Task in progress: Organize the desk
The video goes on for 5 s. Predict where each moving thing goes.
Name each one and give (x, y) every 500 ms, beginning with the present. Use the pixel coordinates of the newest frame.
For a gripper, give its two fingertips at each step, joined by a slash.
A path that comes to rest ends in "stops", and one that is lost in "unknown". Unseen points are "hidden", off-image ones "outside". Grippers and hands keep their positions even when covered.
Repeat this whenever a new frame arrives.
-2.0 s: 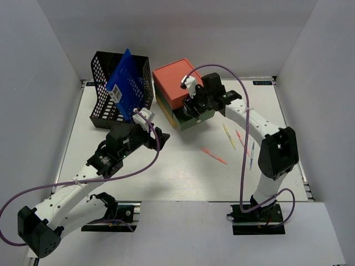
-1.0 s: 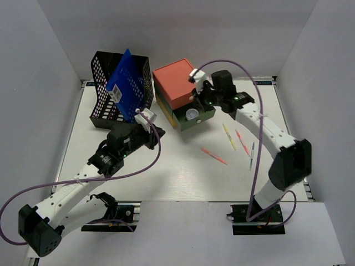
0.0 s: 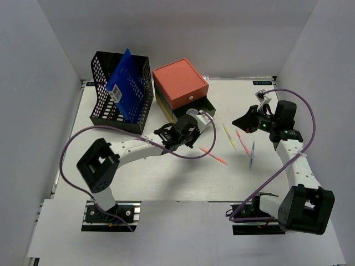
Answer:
green drawer: (193, 114) (192, 112) (189, 107) (188, 106) stops
robot's left gripper: (195, 136)/(195, 136) (188, 126)/(188, 127) (185, 118)/(186, 118) (180, 112)/(183, 114) (179, 119)/(188, 127) (169, 123)/(181, 135) (159, 124)/(173, 135) stops
robot's right gripper: (233, 121)/(233, 121) (234, 121)/(234, 121) (234, 122)/(234, 122) (234, 122)/(234, 122) (226, 128)/(232, 125) (200, 130)/(205, 128) (187, 120)/(193, 121) (184, 117)/(189, 120) (184, 118)/(188, 121) (183, 117)/(187, 119) (187, 115)/(189, 116)

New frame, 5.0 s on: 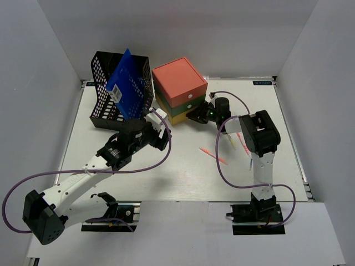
yellow drawer: (185, 111) (188, 114) (192, 119) stops
orange pen: (214, 156) (214, 156) (214, 156) (214, 156) (214, 156) (214, 156) (213, 156) (210, 141) (202, 125) hidden hidden
robot's left gripper: (158, 124)/(171, 135) (158, 124)/(171, 135) (159, 125)/(172, 136) (163, 129)/(171, 135) stops
robot's right gripper: (187, 115)/(189, 116) (192, 118)/(193, 120) (193, 123)/(198, 127) (205, 126)/(205, 126) (208, 147)/(214, 139) (209, 158)/(214, 150) (212, 158)/(214, 154) (214, 152)/(214, 152) (202, 115)/(202, 114) (195, 113)/(195, 111) (200, 109)/(200, 107)

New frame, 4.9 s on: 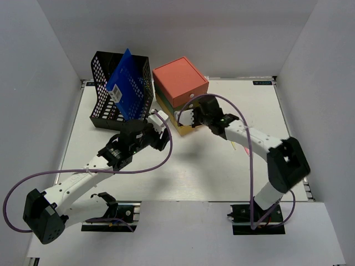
yellow pen: (229, 136) (229, 136) (229, 136) (229, 136) (229, 136) (229, 136) (229, 136) (225, 136) (208, 138) (175, 143) (174, 142)
robot's left gripper: (161, 127)/(171, 136) (192, 140)/(192, 140) (223, 131)/(235, 132) (223, 132)/(231, 131) (230, 130)/(231, 129) (238, 128)/(238, 128) (234, 134)/(234, 134) (229, 136)/(229, 136) (215, 133)/(225, 133) (166, 142)/(174, 141) (152, 136)/(168, 138)
robot's right gripper: (199, 112)/(198, 108) (246, 118)/(246, 118) (249, 124)/(257, 124) stops

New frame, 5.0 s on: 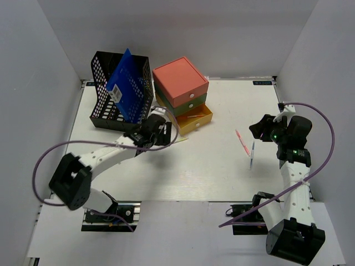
yellow pen: (174, 142) (174, 143) (174, 143) (175, 142) (176, 140) (183, 126) (189, 118) hidden hidden hidden hidden
robot's left gripper: (152, 136)/(168, 138) (170, 128)/(179, 137) (167, 140)/(174, 149) (168, 141)/(174, 147) (171, 145)/(171, 146) (179, 135)/(179, 135) (188, 114)/(188, 115) (189, 110)/(192, 114) (161, 117)/(175, 127) (153, 116)/(169, 124) (151, 114)/(167, 123)
robot's right gripper: (250, 126)/(258, 127) (251, 126)/(258, 127) (251, 126)/(258, 127) (251, 126)/(259, 127) (251, 126)/(259, 127) (251, 126)/(259, 127) (248, 127)/(256, 127) (243, 130)/(252, 128) (239, 139)/(249, 136) (238, 147)/(247, 144) (239, 141)/(239, 141)

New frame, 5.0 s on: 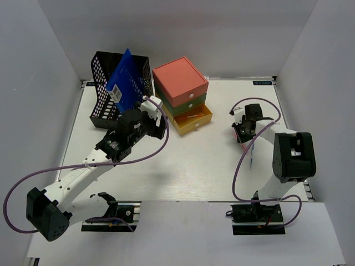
pink pen: (240, 141) (222, 124) (201, 120) (193, 120) (190, 122) (189, 123) (189, 123) (189, 123) (189, 123) (189, 123) hidden
blue pen: (252, 155) (252, 155) (252, 155) (252, 155) (252, 155) (252, 155) (252, 155) (251, 151) (236, 133) (209, 120) hidden
robot's right gripper: (239, 141)/(239, 141) (225, 129)/(225, 129) (202, 111)/(202, 111) (199, 111)/(198, 107) (212, 96)/(212, 96) (247, 136)/(263, 136) (248, 154)/(259, 153) (253, 151)/(255, 151) (235, 133)/(235, 133) (208, 111)/(208, 110) (196, 115)/(195, 111)

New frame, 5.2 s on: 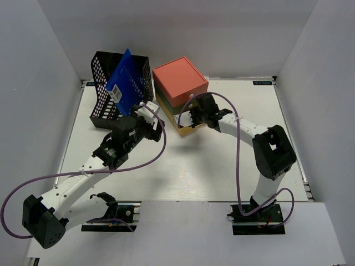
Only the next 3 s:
yellow drawer: (192, 119) (192, 119) (192, 119) (191, 116) (187, 112) stops
robot's left gripper: (148, 114)/(164, 124) (172, 128)/(172, 128) (196, 140)/(198, 142) (189, 124)/(193, 126) (183, 117)/(189, 122) (185, 122)/(187, 124) (186, 123)/(196, 135)
robot's right gripper: (196, 114)/(195, 110) (222, 103)/(222, 103) (232, 126)/(232, 126) (238, 124)/(238, 124) (239, 124)/(239, 124) (240, 124)/(240, 124) (233, 128)/(246, 125)

